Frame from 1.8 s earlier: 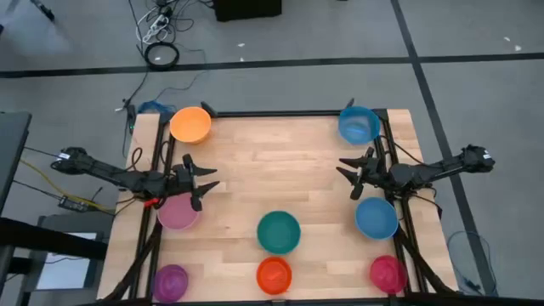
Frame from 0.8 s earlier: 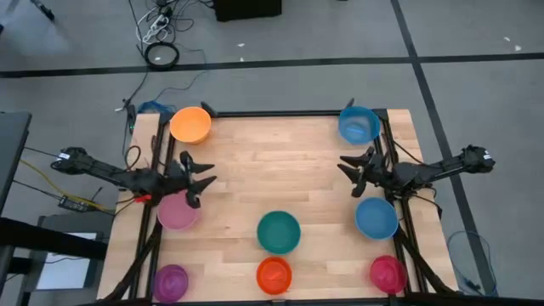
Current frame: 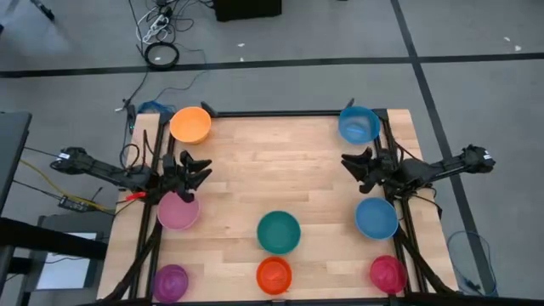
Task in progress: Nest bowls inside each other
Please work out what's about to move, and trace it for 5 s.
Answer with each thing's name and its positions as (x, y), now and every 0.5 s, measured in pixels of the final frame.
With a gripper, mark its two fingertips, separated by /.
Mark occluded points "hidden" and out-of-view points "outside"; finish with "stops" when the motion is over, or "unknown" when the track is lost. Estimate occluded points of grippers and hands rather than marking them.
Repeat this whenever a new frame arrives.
translucent blue bowl: (359, 125) (359, 125) (359, 125) (359, 125) (359, 125) (359, 125) (358, 127) (352, 135) (333, 155) (309, 167) (303, 171)
robot's left gripper: (212, 162)/(212, 171) (221, 162)/(223, 172) (222, 154)/(228, 162) (222, 152)/(228, 160) (224, 155)/(229, 163) stops
robot's right gripper: (341, 161)/(342, 156) (336, 164)/(339, 158) (348, 141)/(356, 137) (343, 138)/(351, 135) (359, 131)/(365, 130) (366, 125)/(367, 125) (363, 130)/(363, 130) (343, 145)/(343, 145) (314, 160)/(314, 160) (292, 175)/(292, 175) (264, 185)/(264, 185)

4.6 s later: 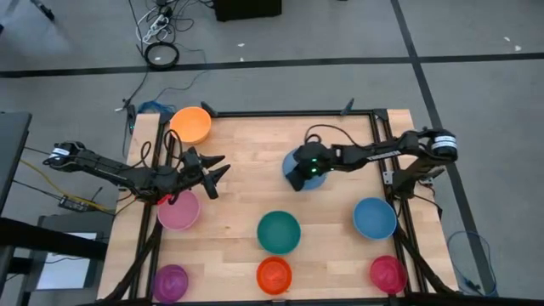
translucent blue bowl: (304, 169) (303, 171) (302, 170) (300, 170) (298, 172) (286, 175) (278, 176) stops
robot's left gripper: (225, 157)/(230, 166) (225, 158)/(230, 166) (225, 158)/(230, 166) (225, 158)/(230, 166) (225, 158)/(230, 166) (225, 158)/(230, 166) (224, 156)/(230, 164) (207, 138)/(216, 143) (202, 137)/(210, 144) (198, 132)/(205, 139) (198, 137)/(205, 144)
robot's right gripper: (286, 177)/(286, 177) (263, 182)/(263, 182) (292, 170)/(293, 170) (294, 175)/(294, 175) (281, 180)/(281, 180) (263, 184)/(263, 184) (259, 169)/(259, 169) (294, 130)/(294, 130) (312, 134)/(312, 133) (326, 130)/(327, 130) (327, 131)/(327, 131)

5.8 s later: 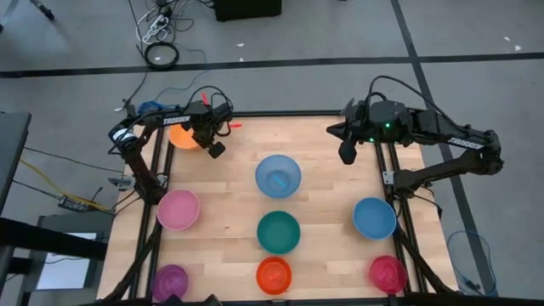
light orange bowl: (189, 131) (216, 145) (244, 160) (272, 174) stops
solid blue bowl: (375, 218) (375, 218) (375, 218) (375, 218) (375, 218) (375, 218) (375, 218) (375, 219) (373, 220) (370, 216) (351, 201)
robot's left gripper: (202, 146)/(203, 146) (243, 150)/(243, 150) (269, 193)/(269, 193) (269, 194)/(269, 195) (265, 188)/(265, 196) (253, 180)/(253, 194) (231, 176)/(235, 191) stops
robot's right gripper: (327, 130)/(327, 130) (328, 127)/(328, 126) (335, 122)/(336, 121) (338, 124)/(338, 123) (341, 133)/(342, 132) (356, 183)/(357, 182) (361, 213)/(362, 211) (358, 226)/(361, 223) (352, 231)/(358, 225) (351, 232)/(356, 226) (343, 218)/(343, 217)

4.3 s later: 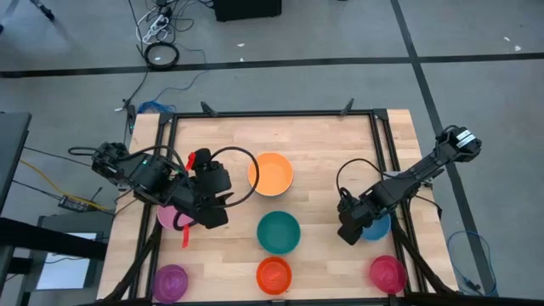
solid blue bowl: (371, 219) (368, 211) (326, 186) (292, 175) (274, 175) stops
robot's left gripper: (229, 178)/(234, 193) (229, 178)/(234, 193) (230, 175)/(234, 190) (230, 175)/(234, 190) (229, 178)/(234, 193) (229, 181)/(233, 196) (241, 212)/(244, 225) (255, 214)/(262, 222) (259, 221)/(266, 228) (256, 219)/(263, 227) (260, 223)/(261, 224)
robot's right gripper: (351, 232)/(356, 226) (353, 227)/(353, 227) (317, 202)/(317, 202) (277, 197)/(277, 197) (275, 191)/(275, 186) (281, 187)/(282, 175) (319, 194)/(321, 182) (342, 178)/(347, 165) (347, 169)/(351, 157) stops

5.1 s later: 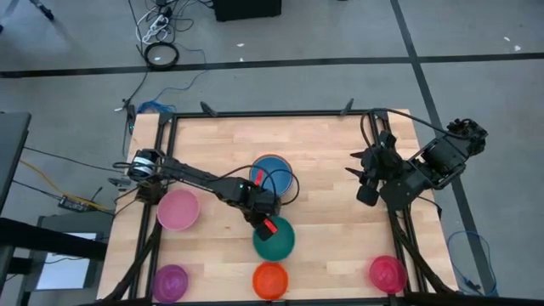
teal bowl: (274, 239) (274, 219) (269, 172) (270, 178) stops
light pink bowl: (178, 210) (178, 210) (178, 210) (178, 210) (178, 210) (178, 210) (178, 210) (178, 210) (178, 212) (200, 192) (245, 177)
robot's left gripper: (261, 222)/(261, 223) (262, 199)/(262, 199) (256, 154)/(256, 154) (255, 164)/(255, 164) (256, 156)/(260, 162) (234, 186)/(238, 196) (192, 217)/(198, 226) (187, 223)/(194, 231) (190, 227)/(194, 232) (206, 213)/(207, 214) (259, 188)/(259, 189)

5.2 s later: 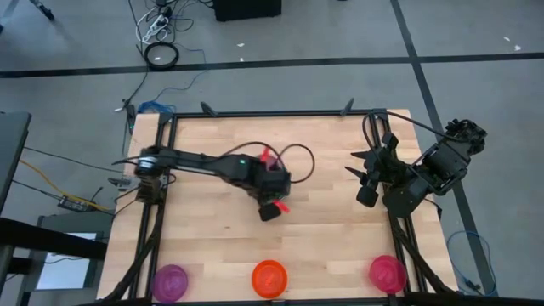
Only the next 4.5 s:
red-orange bowl: (269, 279) (269, 279) (269, 279) (269, 279) (269, 279) (269, 279) (269, 253) (270, 216) (270, 178) (268, 179)
robot's left gripper: (269, 194)/(269, 194) (267, 194)/(268, 196) (259, 202)/(262, 214) (256, 252)/(256, 265) (263, 259)/(265, 270) (264, 258)/(266, 267) (265, 255)/(265, 256) (269, 191)/(269, 191) (267, 163)/(267, 163) (259, 157)/(261, 164)

